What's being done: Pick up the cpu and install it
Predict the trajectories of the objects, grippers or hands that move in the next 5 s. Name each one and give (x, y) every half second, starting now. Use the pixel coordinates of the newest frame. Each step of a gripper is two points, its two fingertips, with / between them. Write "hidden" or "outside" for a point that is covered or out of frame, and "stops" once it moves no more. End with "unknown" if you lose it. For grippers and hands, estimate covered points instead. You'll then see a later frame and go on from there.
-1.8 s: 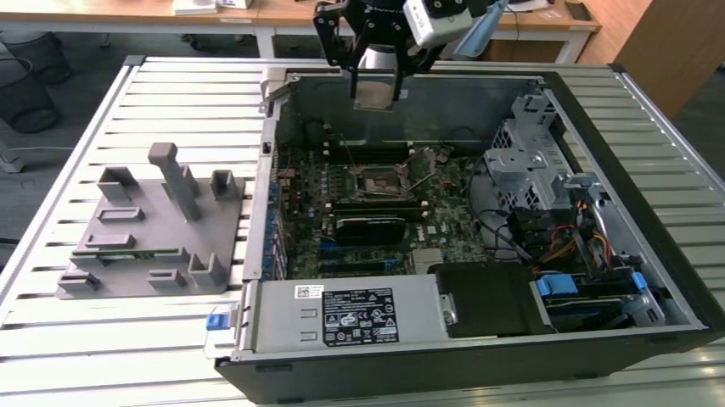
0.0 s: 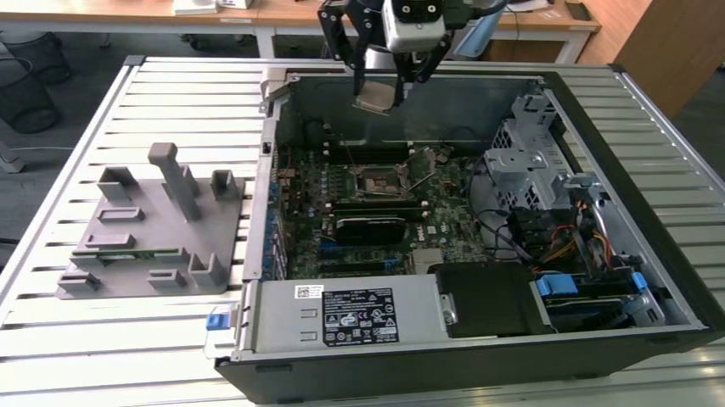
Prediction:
gripper: (394, 107)/(361, 98) (395, 109)/(363, 98) (396, 110)/(365, 98) (396, 112)/(366, 98) (397, 113)/(368, 98) (397, 115)/(370, 99) (397, 116)/(372, 99) (397, 118)/(374, 99) (397, 119)/(376, 100) stops

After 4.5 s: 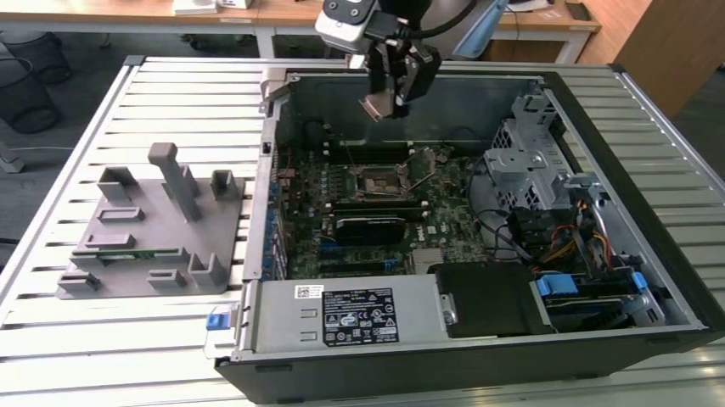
gripper: (396, 121)/(378, 100) (396, 122)/(380, 101) (395, 123)/(382, 102) (395, 125)/(384, 103) (394, 126)/(386, 104) (393, 128)/(387, 105) (392, 129)/(389, 106) (391, 130)/(391, 107) (389, 131)/(393, 109) stops

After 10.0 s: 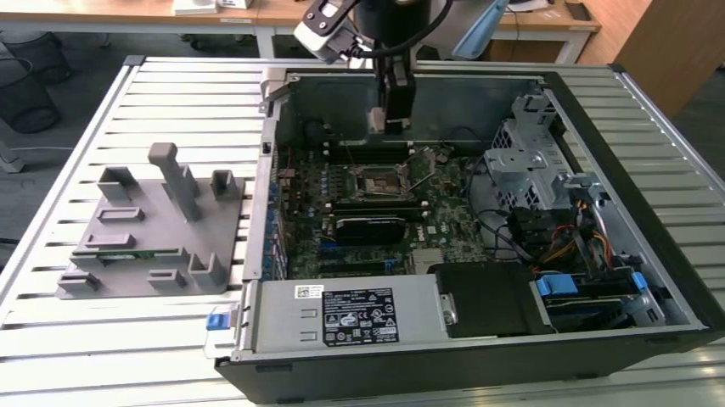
square silver CPU chip: (390, 119) (389, 120) (387, 122) (386, 124) (385, 125) (384, 128) (383, 132) (382, 133) (382, 134) (382, 137) (382, 140)
gripper: (391, 138)/(387, 115) (392, 138)/(385, 116) (392, 139)/(384, 117) (392, 140)/(383, 118) (392, 143)/(382, 122) (390, 147)/(382, 125) (389, 150)/(381, 128) (389, 150)/(381, 129) (388, 150)/(380, 129) stops

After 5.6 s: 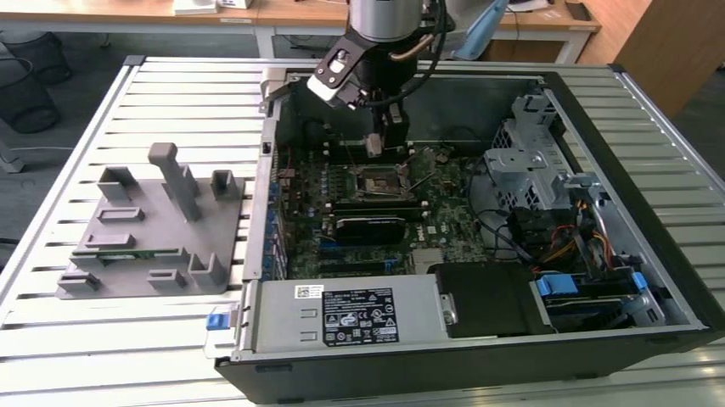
square silver CPU chip: (383, 144) (383, 145) (382, 148) (382, 150) (382, 154) (382, 158) (382, 161) (382, 165) (382, 168) stops
gripper: (387, 160)/(381, 139) (387, 162)/(381, 142) (387, 163)/(381, 143) (386, 166)/(380, 145) (386, 170)/(381, 149) (385, 174)/(381, 154) (385, 178)/(380, 158) (384, 180)/(380, 160) (384, 184)/(380, 163) stops

